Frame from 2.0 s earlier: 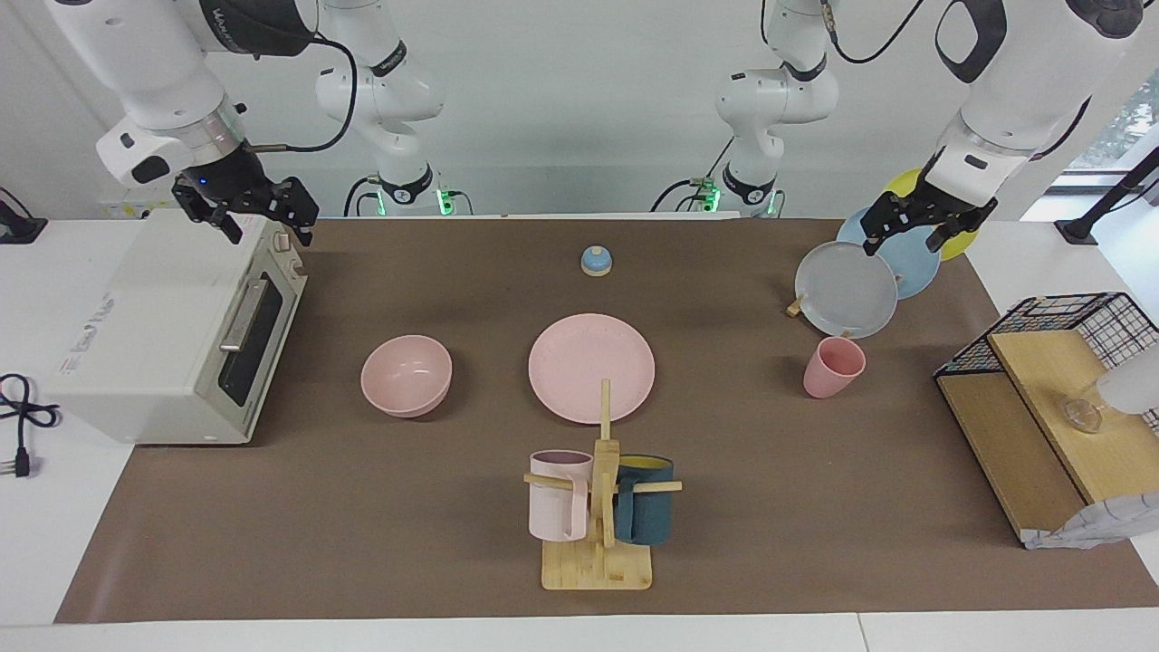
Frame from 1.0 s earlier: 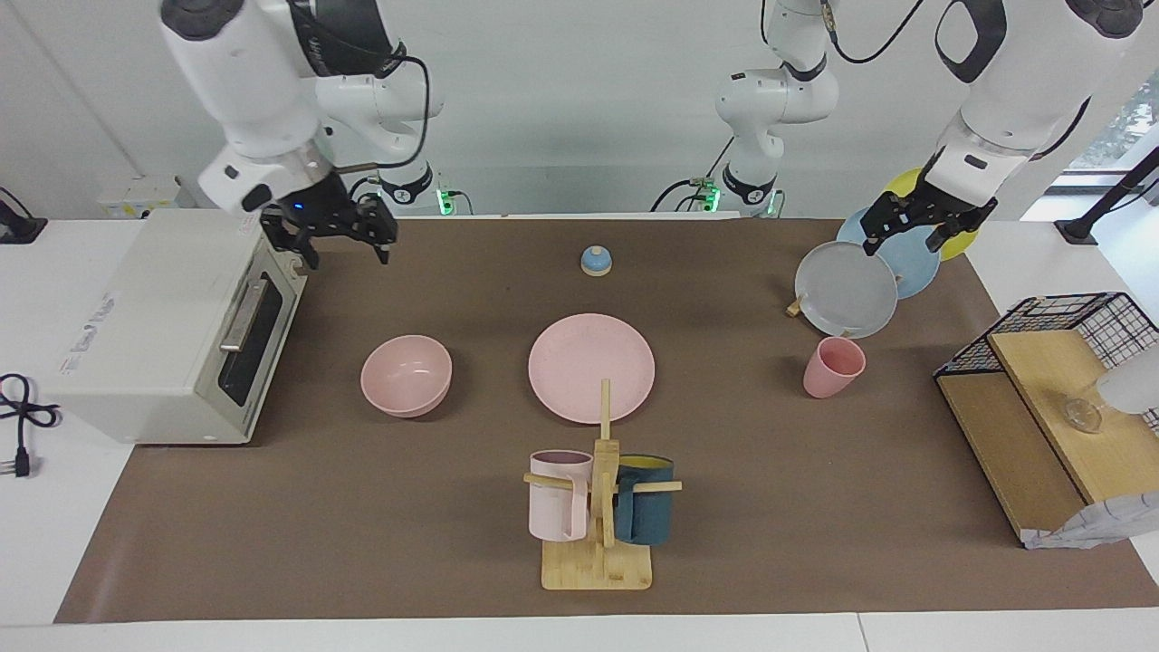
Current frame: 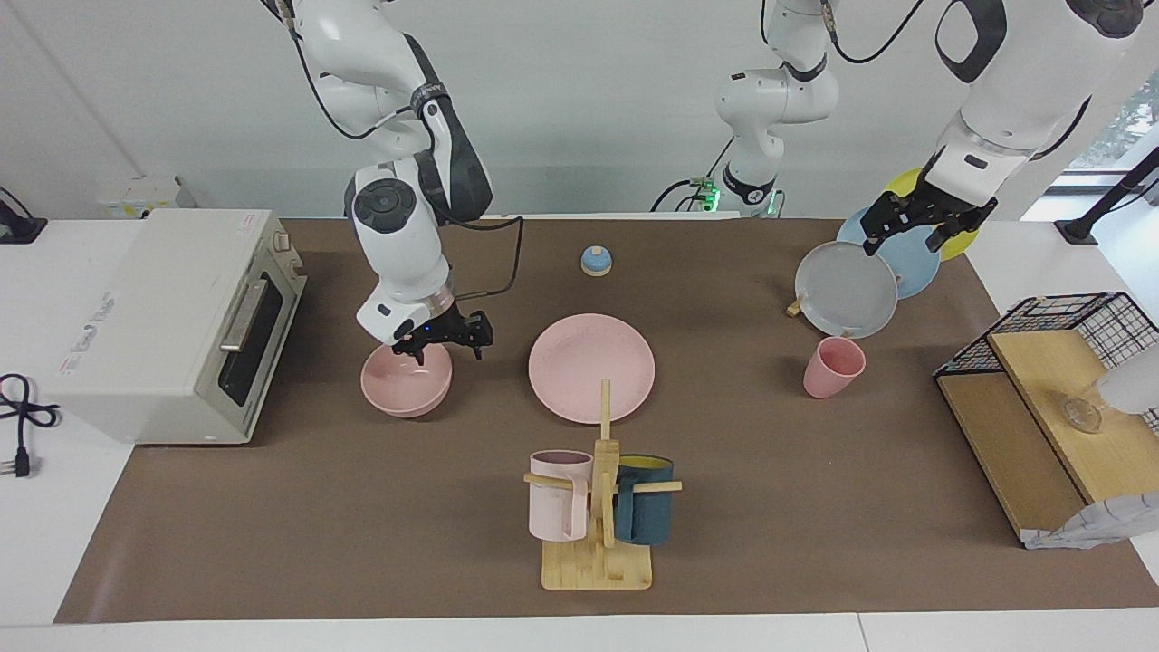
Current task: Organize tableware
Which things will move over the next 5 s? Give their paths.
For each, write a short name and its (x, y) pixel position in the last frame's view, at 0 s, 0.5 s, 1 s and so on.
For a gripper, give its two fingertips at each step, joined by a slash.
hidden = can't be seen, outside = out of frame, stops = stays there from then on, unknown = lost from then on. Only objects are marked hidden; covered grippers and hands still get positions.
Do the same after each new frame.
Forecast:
pink bowl: (406, 375) (406, 375) (404, 369) (500, 337) (584, 327) (588, 344) stops
pink handleless cup: (833, 368) (833, 368) (833, 368) (833, 368) (833, 368) (833, 368) (833, 368) (833, 367) (808, 345) (712, 301) (610, 313)
robot's left gripper: (872, 246)/(930, 243) (867, 245)/(925, 242) (864, 242)/(922, 240) (856, 270)/(912, 268) (804, 360)/(854, 359) (796, 363)/(844, 360) (791, 367)/(832, 364) (809, 366)/(812, 366) (789, 328)/(792, 328) (632, 285)/(635, 284) (582, 318)/(585, 317)
robot's right gripper: (427, 361)/(475, 356) (435, 366)/(457, 363) (458, 358)/(461, 358) (591, 319)/(594, 319) (618, 340)/(621, 340) (624, 343)/(626, 342) (599, 344)/(633, 344) (472, 334)/(531, 340) (315, 273)/(381, 281) (279, 250)/(344, 260) (239, 244)/(306, 250)

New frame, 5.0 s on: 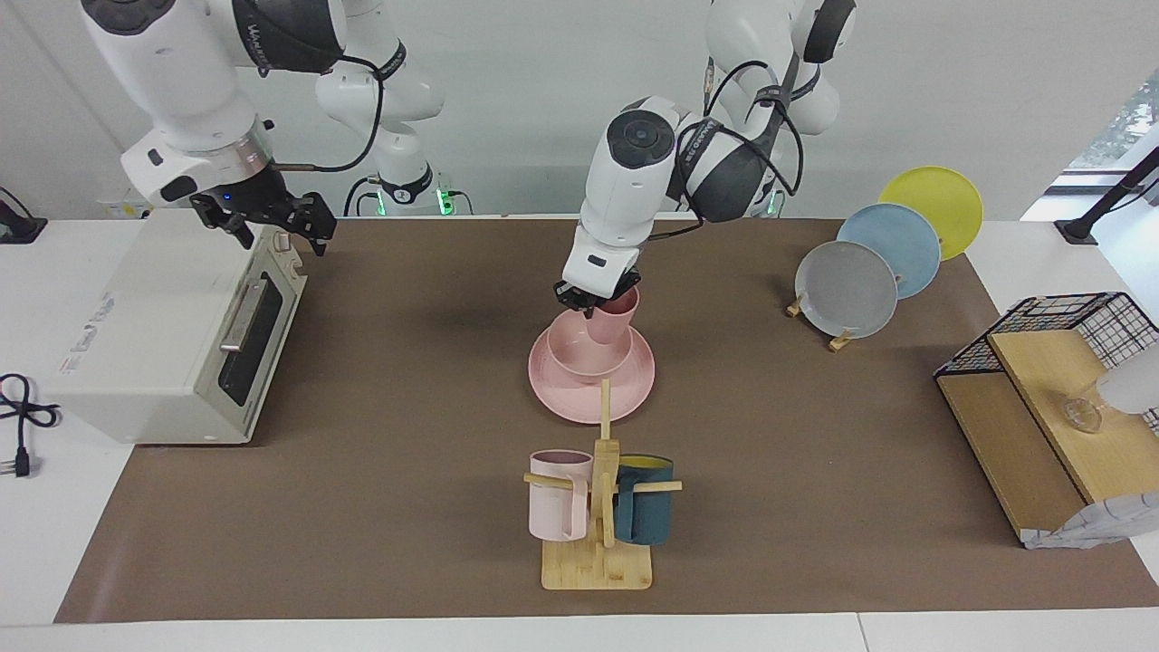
pink handleless cup: (610, 313) (605, 327) (599, 337) (594, 337) stops
robot's left gripper: (582, 318)/(585, 317) (578, 334)/(580, 333) (575, 342)/(578, 341) (570, 342)/(573, 342) (558, 345)/(583, 337) (596, 311)/(645, 295) (816, 268)/(869, 261) (848, 263)/(903, 260) (863, 225)/(922, 220) (859, 233)/(916, 228) (861, 236)/(918, 231)
robot's right gripper: (239, 244)/(306, 250) (233, 249)/(300, 255) (235, 242)/(302, 246) (216, 242)/(283, 248) stops

